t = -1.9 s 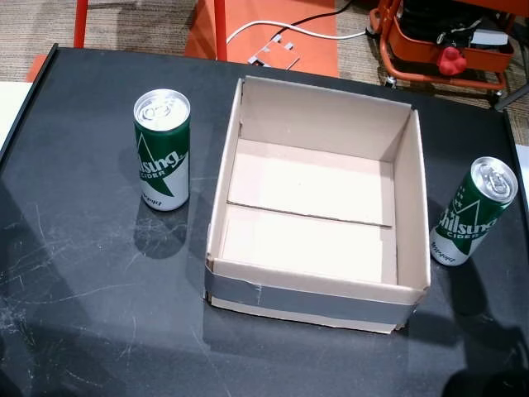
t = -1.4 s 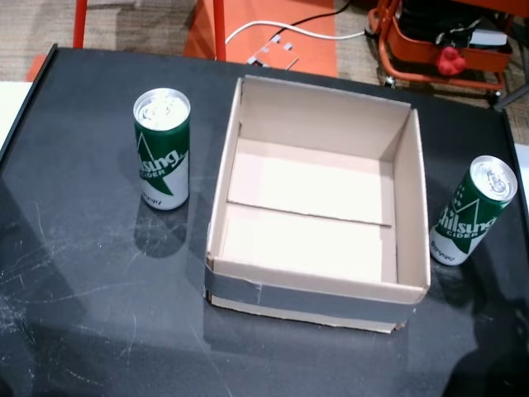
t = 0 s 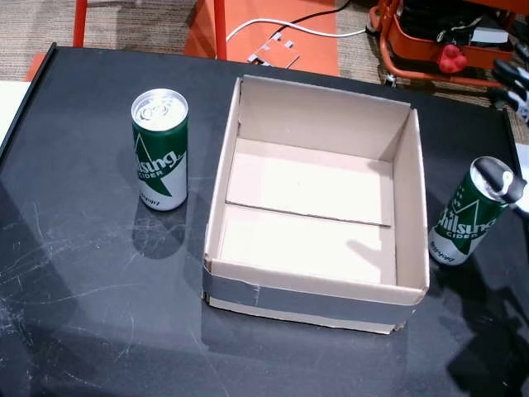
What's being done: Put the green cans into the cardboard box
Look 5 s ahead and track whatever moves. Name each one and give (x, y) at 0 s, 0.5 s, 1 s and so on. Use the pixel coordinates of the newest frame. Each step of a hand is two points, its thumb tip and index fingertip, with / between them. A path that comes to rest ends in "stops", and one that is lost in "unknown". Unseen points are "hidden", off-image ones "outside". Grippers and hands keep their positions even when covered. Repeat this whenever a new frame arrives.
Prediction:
green and white soda can: (473, 213) (473, 213) (473, 213) (473, 213) (473, 213) (473, 213) (473, 213) (473, 211) (470, 205) (467, 201) (467, 201)
right robot hand: (477, 162)/(514, 45) (475, 178)/(509, 68) (482, 166)/(518, 76) (482, 163)/(517, 91) (481, 161)/(517, 98) (472, 175)/(509, 111) (463, 181)/(503, 123) (452, 180)/(493, 127) (438, 163)/(478, 114) (432, 156)/(469, 111) (431, 175)/(476, 147)

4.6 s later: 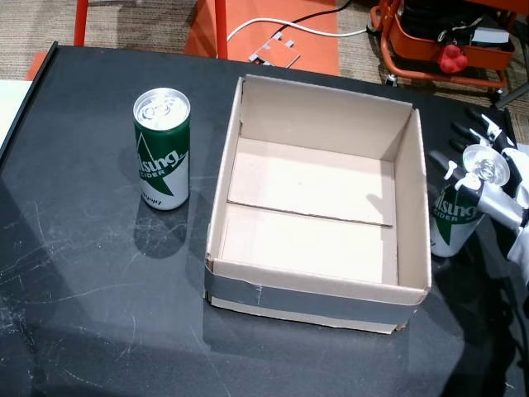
green and white soda can: (466, 201) (467, 200) (477, 209) (496, 221) (508, 170) (506, 60) (411, 35) (351, 96) (357, 145) (347, 124) (315, 123)
open cardboard box: (320, 204) (325, 204) (327, 205) (326, 205) (326, 205) (326, 205) (326, 205) (326, 205) (328, 204) stops
right robot hand: (431, 155)/(468, 111) (431, 181)/(478, 156) (448, 196)/(482, 179) (475, 193)/(483, 171) (490, 140)/(498, 119) (474, 38)/(488, 26) (364, 24)/(376, 10) (315, 109)/(311, 65) (336, 177)/(317, 113) (332, 157)/(308, 95) (304, 157)/(272, 95)

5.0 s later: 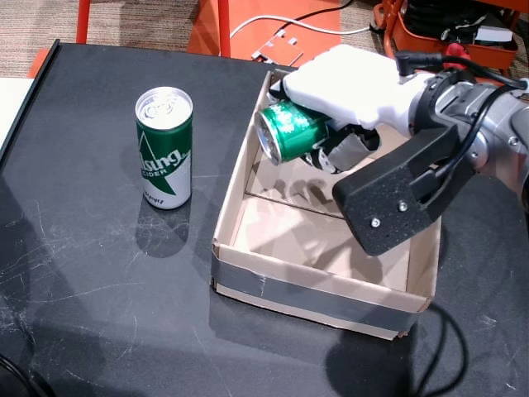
green and white soda can: (315, 123) (296, 161) (334, 194) (351, 211) (332, 203) (323, 199) (333, 203) stops
left robot hand: outside outside outside outside outside (150, 87)/(142, 0) (212, 89)/(197, 0) (216, 87)/(202, 0) (215, 102)/(202, 7) (214, 115)/(197, 14) (212, 102)/(191, 8)
right robot hand: (304, 157)/(272, 95) (321, 175)/(274, 121) (300, 165)/(257, 87) (299, 141)/(267, 46) (335, 103)/(330, 10) (366, 97)/(385, 2) (376, 118)/(395, 5) (389, 125)/(406, 15) (402, 131)/(419, 21) (403, 139)/(422, 27) (397, 144)/(416, 33)

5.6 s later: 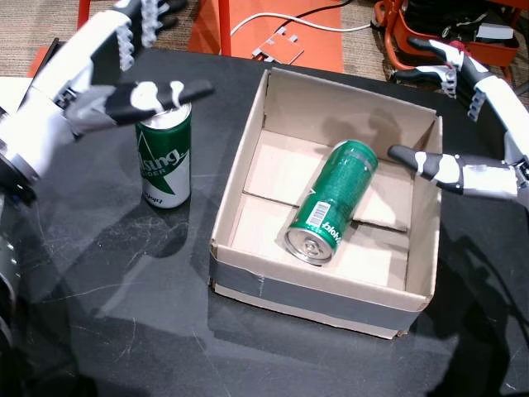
left robot hand: (211, 87)/(184, 0) (216, 94)/(197, 0) (208, 114)/(194, 7) (214, 119)/(184, 39) (210, 118)/(173, 50) (209, 103)/(169, 43) (201, 90)/(158, 37) (200, 91)/(155, 37) (207, 109)/(162, 52) (216, 130)/(171, 71) (211, 137)/(172, 84)
right robot hand: (390, 151)/(408, 41) (398, 155)/(418, 41) (409, 152)/(431, 44) (419, 153)/(437, 47) (425, 152)/(442, 49) (427, 151)/(443, 48) (427, 149)/(444, 47) stops

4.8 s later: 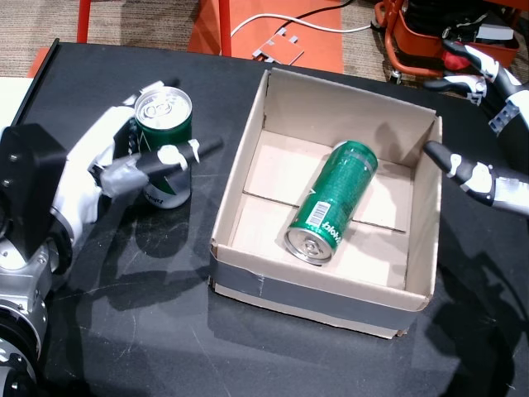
green and white soda can: (163, 150) (153, 149) (144, 149) (135, 148) (125, 141) (104, 135) hidden hidden (351, 79) (367, 115) (382, 151)
left robot hand: (221, 142)/(177, 83) (197, 130)/(165, 85) (174, 117)/(153, 87) (150, 104)/(141, 89) (140, 100)/(131, 84) (125, 87)/(116, 75) outside outside (322, 132)/(376, 103) (347, 177)/(404, 155) (371, 221)/(432, 206)
right robot hand: (426, 146)/(444, 43) (423, 144)/(442, 43) (421, 142)/(441, 43) (418, 140)/(439, 43) (421, 136)/(442, 42) (422, 135)/(444, 43) (412, 130)/(434, 43) (399, 124)/(422, 42) (435, 95)/(446, 40) outside outside

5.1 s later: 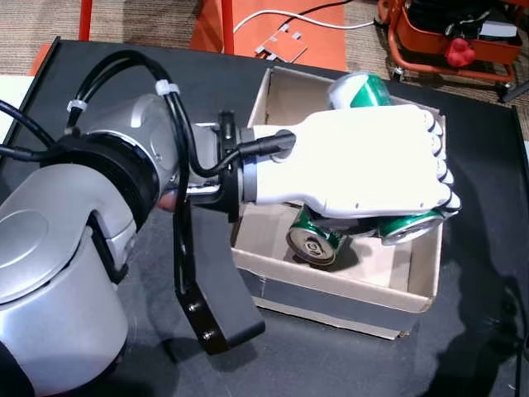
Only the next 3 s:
green and white soda can: (331, 203) (318, 194) (308, 187) (321, 176) (326, 189) (331, 195) (332, 193)
green and white soda can: (385, 158) (356, 200) (322, 241) (301, 254) stops
left robot hand: (376, 230)/(438, 217) (377, 258)/(456, 220) (377, 278)/(472, 222) (369, 239)/(458, 179) outside outside outside

